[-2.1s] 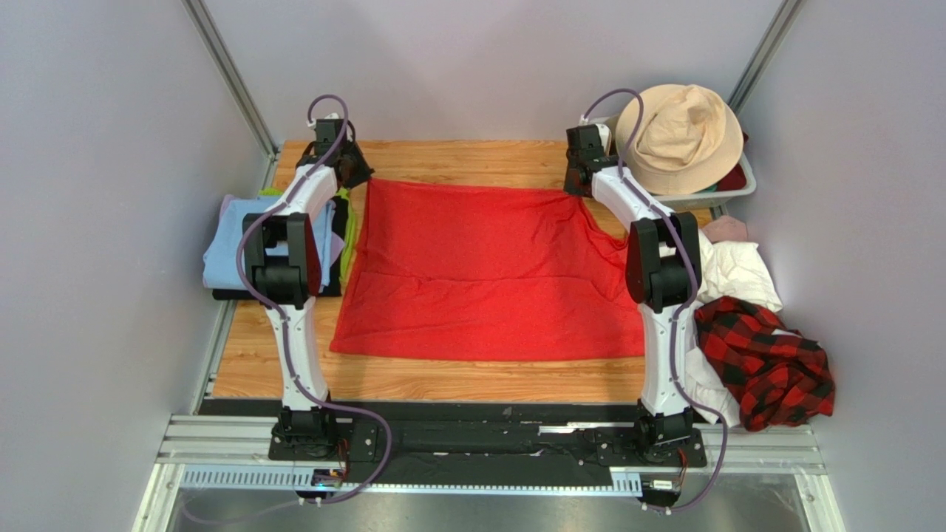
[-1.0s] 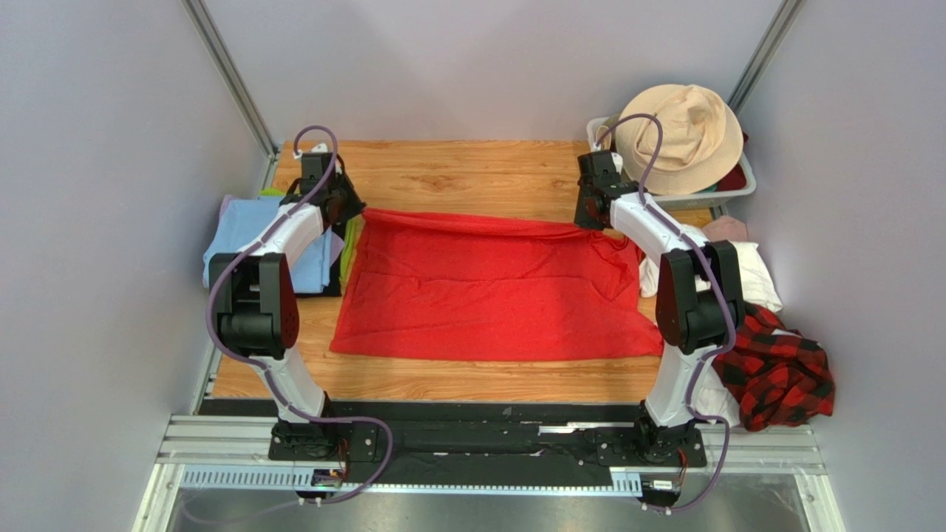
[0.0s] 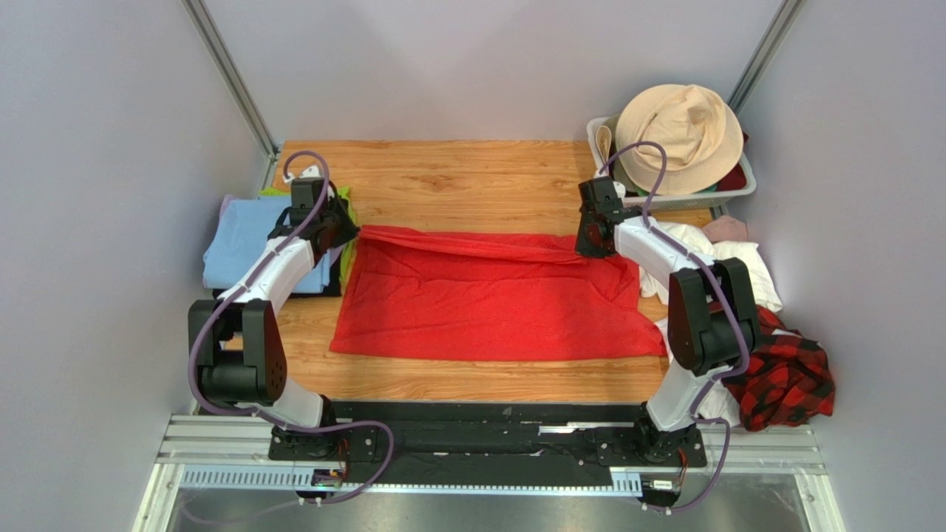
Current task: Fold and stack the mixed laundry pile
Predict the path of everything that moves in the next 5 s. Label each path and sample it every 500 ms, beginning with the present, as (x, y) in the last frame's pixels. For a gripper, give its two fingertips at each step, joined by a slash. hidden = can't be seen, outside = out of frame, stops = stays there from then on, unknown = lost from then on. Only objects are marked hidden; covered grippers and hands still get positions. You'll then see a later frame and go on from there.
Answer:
robot's left gripper: (355, 229)/(355, 229) (356, 251)/(356, 251) (357, 271)/(357, 271) (356, 272)/(356, 272) (354, 272)/(354, 272) (349, 273)/(355, 269) (384, 252)/(384, 252) (376, 280)/(376, 280) (400, 252)/(400, 252) (455, 253)/(455, 253) (455, 259)/(455, 259)
robot's right gripper: (587, 253)/(588, 253) (588, 268)/(589, 268) (587, 277)/(588, 278) (587, 276)/(588, 276) (587, 282)/(590, 283) (587, 270)/(598, 273) (563, 270)/(563, 270) (567, 292)/(567, 292) (542, 267)/(542, 267) (519, 276)/(519, 276) (525, 297)/(525, 297)

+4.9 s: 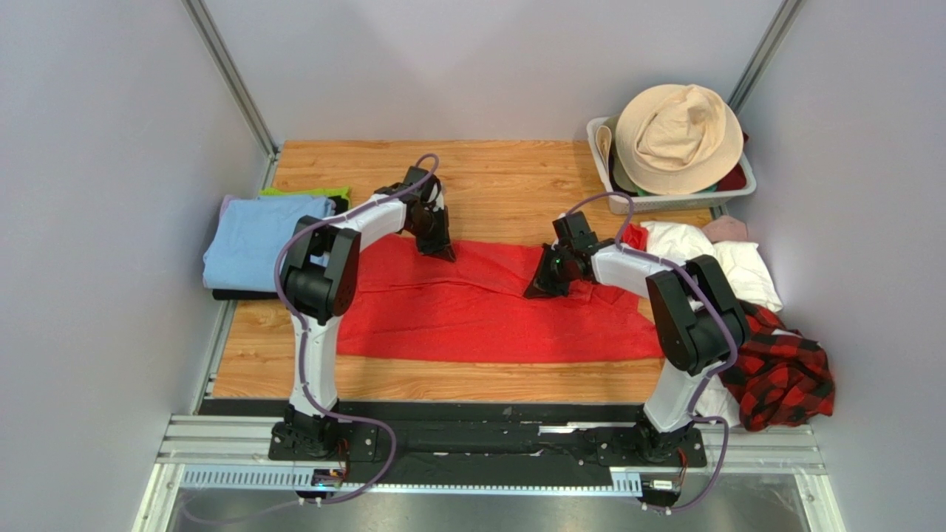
red shirt: (497, 301) (497, 301) (497, 302) (497, 303) (497, 303) (497, 303) (497, 302) (491, 299) (478, 303) (481, 296) (485, 294)
robot's left gripper: (456, 260)/(456, 260) (453, 258)/(453, 258) (459, 276)/(459, 276) (453, 284)/(453, 284) (413, 251)/(413, 251) (393, 263)/(393, 263) (386, 273)/(386, 273) (388, 284)/(388, 284) (403, 332)/(403, 332) (456, 376)/(456, 376) (449, 345)/(463, 343)
robot's right gripper: (525, 295)/(525, 295) (529, 289)/(529, 289) (557, 295)/(557, 295) (564, 295)/(564, 295) (581, 281)/(581, 281) (584, 281)/(584, 281) (588, 269)/(588, 269) (578, 256)/(578, 256) (525, 227)/(525, 227) (466, 216)/(466, 216) (481, 193)/(497, 196)

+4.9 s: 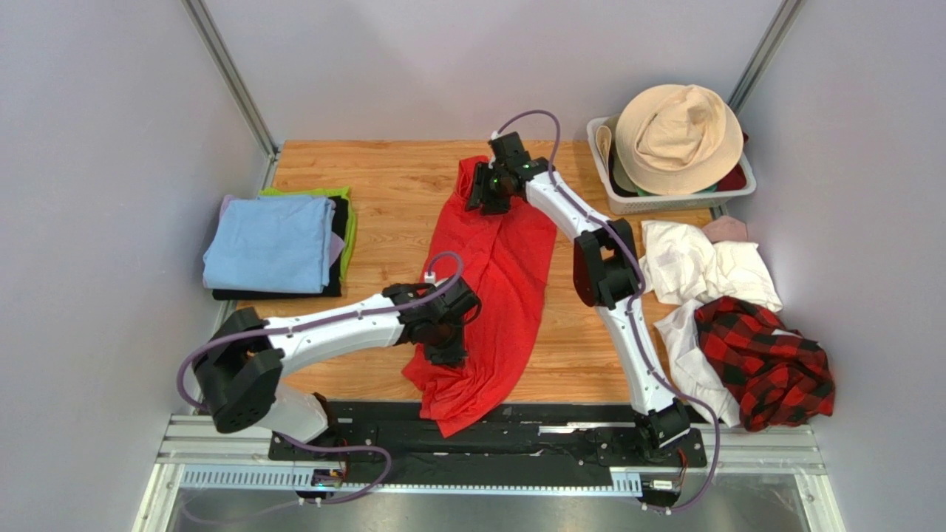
robot's left gripper: (458, 365)/(462, 364) (416, 256)/(446, 247) (436, 184)/(460, 175) (450, 188)/(468, 176) (466, 176)/(468, 174) (460, 163)/(460, 163) (417, 145)/(417, 145) (409, 154)/(424, 132) (400, 139)/(416, 121) (405, 150)/(416, 133) (422, 143)/(430, 130)
robot's right gripper: (470, 208)/(484, 211) (541, 174)/(568, 184) (555, 208)/(574, 225) (558, 203)/(576, 222) (557, 197)/(558, 198) (550, 176)/(550, 177) (534, 155)/(534, 155) (529, 149)/(550, 162) (497, 158)/(517, 164) (456, 192)/(477, 195) (460, 201)/(482, 202)

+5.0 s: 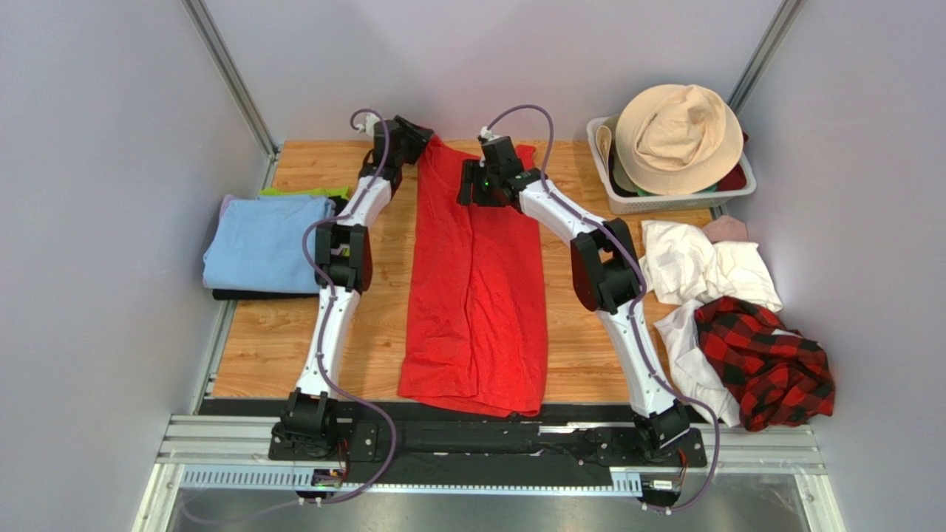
robot's left gripper: (424, 142)/(430, 132) (427, 137)/(427, 137) (449, 138)/(449, 138) (443, 135)/(443, 135) (433, 135)/(444, 132) (419, 136)/(439, 130) (385, 131)/(414, 122) (381, 259)/(409, 251) (395, 351)/(419, 343) (393, 379)/(413, 371) (397, 389)/(412, 382)
robot's right gripper: (461, 201)/(481, 202) (467, 203)/(478, 203) (460, 201)/(476, 203) (460, 191)/(470, 193) (480, 186)/(486, 188) (483, 194)/(496, 198) (501, 206)/(520, 210) (537, 300)/(556, 304) (537, 384)/(558, 387) (533, 403)/(550, 405) (541, 400)/(541, 400)

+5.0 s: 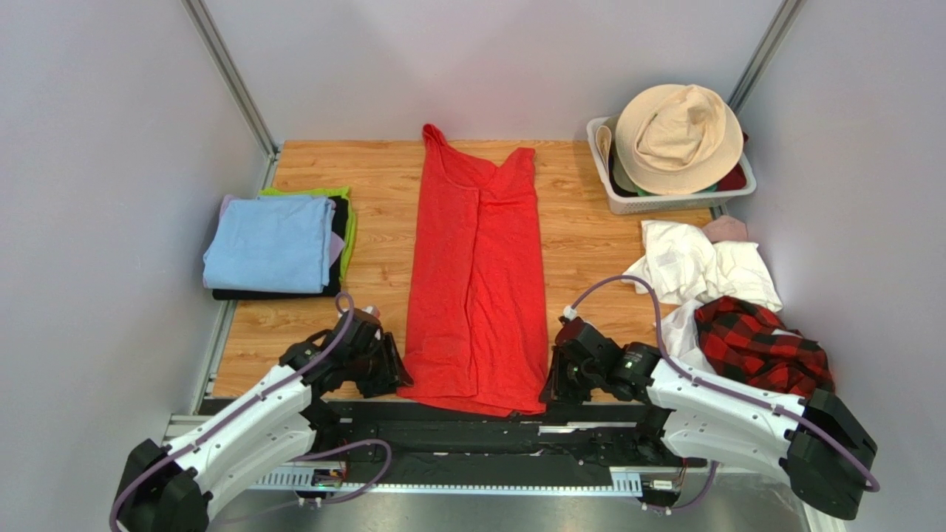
red shirt: (476, 284) (477, 284) (480, 287) (482, 288) (480, 250) (480, 240) (480, 234) stops
robot's left gripper: (397, 389)/(412, 382) (410, 387)/(410, 387) (416, 389)/(416, 389) (420, 391)/(420, 391) (426, 301)/(426, 301) (425, 261)/(425, 261) (419, 242)/(419, 242) (419, 230)/(419, 230) (423, 219)/(424, 218) (400, 244)/(425, 227) (399, 303)/(420, 289)
robot's right gripper: (541, 400)/(541, 400) (544, 399)/(544, 399) (559, 394)/(559, 394) (563, 390)/(563, 390) (545, 303)/(545, 303) (541, 263)/(541, 263) (546, 235)/(546, 235) (545, 225)/(545, 225) (544, 218)/(546, 219) (543, 225)/(567, 237) (549, 296)/(566, 303)

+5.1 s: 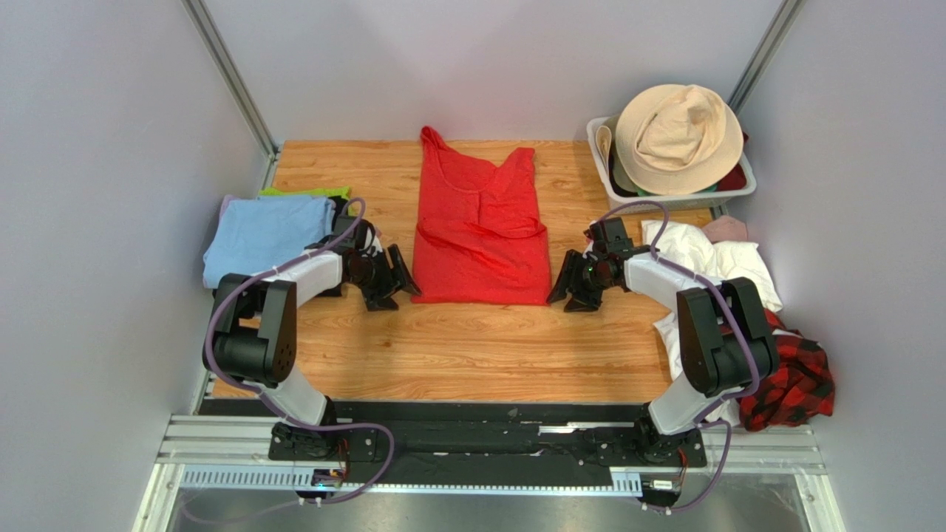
red shirt: (479, 228) (479, 228) (479, 228) (479, 221) (476, 250) (479, 265) (481, 276) (482, 292) (480, 300) (478, 288) (478, 264)
robot's left gripper: (399, 306)/(420, 293) (406, 298)/(421, 290) (423, 298)/(424, 296) (423, 276)/(423, 276) (410, 327)/(410, 327) (418, 342)/(418, 342) (415, 269)/(415, 269) (418, 382)/(418, 382) (426, 387)/(426, 387) (424, 345)/(424, 345) (413, 291)/(413, 291)
robot's right gripper: (548, 300)/(564, 307) (540, 299)/(553, 305) (544, 304)/(544, 304) (543, 265)/(543, 265) (555, 319)/(555, 319) (560, 336)/(560, 336) (565, 251)/(565, 251) (571, 363)/(571, 363) (572, 360)/(572, 360) (567, 305)/(567, 305) (551, 238)/(551, 238)

